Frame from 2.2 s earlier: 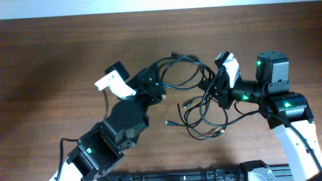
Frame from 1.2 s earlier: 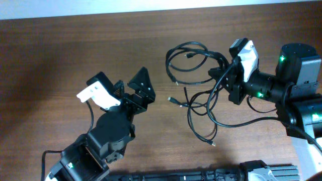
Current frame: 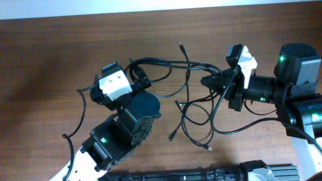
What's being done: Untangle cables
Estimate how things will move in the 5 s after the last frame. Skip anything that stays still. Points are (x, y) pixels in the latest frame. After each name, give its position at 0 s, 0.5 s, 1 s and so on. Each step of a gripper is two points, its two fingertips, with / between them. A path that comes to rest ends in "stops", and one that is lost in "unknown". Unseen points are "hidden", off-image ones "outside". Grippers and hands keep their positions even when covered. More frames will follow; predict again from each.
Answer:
black cable with silver plug: (174, 73) (171, 72) (176, 67) (180, 62) (182, 61) (184, 60) (184, 59) stops
long black cable: (184, 83) (180, 78) (183, 72) (186, 67) (186, 66) (185, 65) stops
short black cable: (197, 113) (200, 109) (202, 102) (203, 95) (201, 94) (199, 92) stops
robot's left gripper: (97, 75)/(128, 60) (72, 83)/(103, 64) (89, 89)/(120, 88) (88, 93)/(118, 94) (114, 95)/(145, 96) (124, 89)/(154, 90) (120, 88)/(151, 88) (103, 87)/(132, 78) (91, 86)/(120, 79) stops
robot's right gripper: (202, 80)/(202, 80) (207, 74)/(207, 74) (215, 53)/(215, 53) (226, 40)/(226, 40) (223, 26)/(224, 26) (205, 46)/(230, 41) (208, 62)/(233, 58) (185, 76)/(204, 72) (177, 77)/(194, 72) (184, 75)/(194, 71) (187, 77)/(188, 76)

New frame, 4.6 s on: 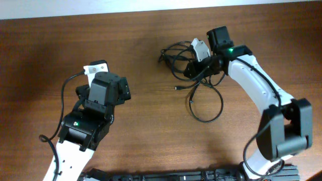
black cable with silver plug: (184, 59) (185, 57) (184, 49) (187, 47) (194, 46) (199, 46) (204, 38) (264, 34) (277, 33) (303, 48) (299, 105)
robot's right gripper: (185, 74)/(192, 71) (187, 77)/(188, 77) (204, 26)/(205, 26) outside outside outside outside outside outside outside outside

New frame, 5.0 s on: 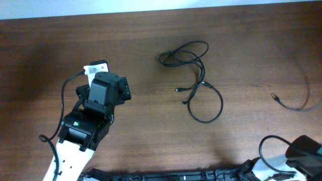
black cable with silver plug: (299, 105) (307, 101) (314, 98) (314, 98) (313, 99) (312, 102) stops
long black cable: (186, 63) (186, 63) (186, 63) (186, 63) (186, 63) (186, 63) (186, 63) (186, 63) (185, 61) (193, 52) (204, 45)
short black cable: (198, 90) (198, 90) (198, 90) (198, 90) (198, 90) (198, 90) (198, 90) (198, 90) (198, 90) (199, 83) (201, 75)
robot's right gripper: outside outside outside outside outside (288, 37)/(312, 47) (227, 29)/(249, 33) (190, 41)/(208, 47) (189, 46)/(189, 46) (197, 10)/(197, 10) outside

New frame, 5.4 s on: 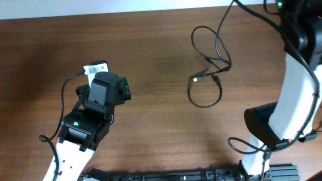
long black cable: (221, 43) (228, 44) (232, 45) (231, 45) (231, 45) (229, 42) (226, 37) (239, 43) (276, 66) (305, 85) (298, 86)
short black cable: (209, 69) (212, 72) (214, 75) (214, 75) (214, 76) (200, 73) (176, 68) (150, 68) (121, 76) (100, 83) (111, 82)
robot's left gripper: (91, 86)/(121, 80) (91, 86)/(121, 80) (137, 68)/(160, 65) (185, 70)/(201, 71) (200, 71)/(216, 74) (206, 56)/(218, 56) (190, 67)/(190, 67) (118, 45)/(118, 45) (47, 65)/(47, 65) (72, 60)/(72, 60) (108, 64)/(108, 64)

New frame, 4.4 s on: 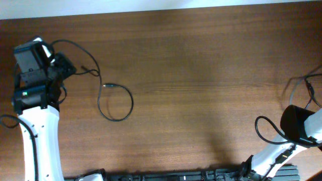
long black cable: (306, 84) (300, 86) (293, 87) (287, 88) stops
short black cable: (98, 83) (109, 82) (120, 81) (131, 80) (144, 77) (147, 77) (148, 76) (157, 73) (214, 33) (303, 46) (307, 53)
robot's left gripper: (64, 61)/(64, 61) (102, 64)/(102, 64) (111, 64)/(111, 64) (126, 57)/(126, 57) (139, 52)/(139, 52) (140, 51)/(140, 51) (147, 50)/(147, 50) (135, 47)/(157, 52) (135, 51)/(156, 55) stops
robot's right gripper: outside outside (318, 22)/outside (259, 27)/(279, 28) (187, 48)/(197, 32) (156, 69)/(161, 50) (150, 67)/(151, 65) (161, 57)/(161, 57) outside outside outside

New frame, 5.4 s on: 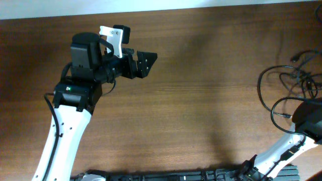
short black cable: (302, 68) (286, 63) stops
robot's left gripper: (135, 51)/(156, 55) (135, 51)/(156, 55) (135, 51)/(156, 55) (135, 51)/(156, 55) (135, 51)/(156, 55) (112, 74)/(139, 75) (104, 77)/(132, 86) (91, 91)/(122, 99) (90, 102)/(117, 105) stops
robot's right gripper: outside (301, 33)/outside (254, 30)/(279, 36) (215, 36)/(241, 34) (211, 37)/(236, 34) stops

